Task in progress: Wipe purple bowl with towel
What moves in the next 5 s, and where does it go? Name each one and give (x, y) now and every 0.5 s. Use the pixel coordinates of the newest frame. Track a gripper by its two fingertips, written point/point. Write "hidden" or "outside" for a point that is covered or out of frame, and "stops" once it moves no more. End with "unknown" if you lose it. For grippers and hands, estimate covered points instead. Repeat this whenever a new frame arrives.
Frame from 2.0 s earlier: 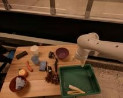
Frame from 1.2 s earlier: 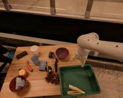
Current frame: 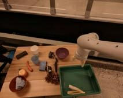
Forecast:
robot's right gripper: (73, 61)/(84, 66) (67, 61)/(79, 64) (51, 65)/(63, 67) (39, 69)/(51, 69) (38, 69)/(50, 69) (27, 72)/(40, 70) (18, 76)/(31, 72) (7, 84)/(22, 77) (8, 83)/(22, 77) (9, 85)/(23, 79) (11, 84)/(24, 79)

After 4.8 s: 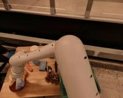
gray-blue towel: (20, 83) (20, 84) (19, 85) (18, 84) (20, 78) (33, 71) (47, 66) (51, 66) (53, 60) (55, 53) (58, 48)
robot's right gripper: (10, 84)/(24, 79) (12, 84)/(24, 79) (15, 85)/(22, 82) (18, 81)/(19, 81) (20, 74)/(21, 74) (33, 66)/(34, 65) (50, 60)/(51, 61) (53, 60)/(54, 60) (53, 56)/(54, 56) (57, 48)/(57, 48) (62, 43)/(62, 44)

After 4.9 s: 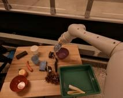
gray-blue towel: (57, 47) (59, 49) (60, 50) (61, 50) (63, 52) (64, 52) (63, 53) (60, 54) (61, 55) (60, 55) (59, 55)
robot's right gripper: (60, 44)/(61, 44) (63, 43)/(63, 44) (61, 46)/(62, 46) (64, 46)/(65, 46) (66, 48)/(67, 48) (68, 50)/(69, 50) (66, 50)/(67, 50) (61, 53)/(62, 54) (65, 51)/(65, 52) (63, 49)/(64, 49) (61, 54)/(62, 54)

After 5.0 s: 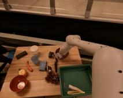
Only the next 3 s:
gray-blue towel: (59, 55) (60, 53) (59, 54) (57, 55) (61, 53) (58, 54) (60, 54)
robot's right gripper: (61, 54)/(62, 54) (64, 52)/(65, 52) (59, 51)/(59, 52) (60, 54)/(60, 54) (64, 50)/(64, 51) (59, 51)/(60, 51) (62, 52)/(63, 52)

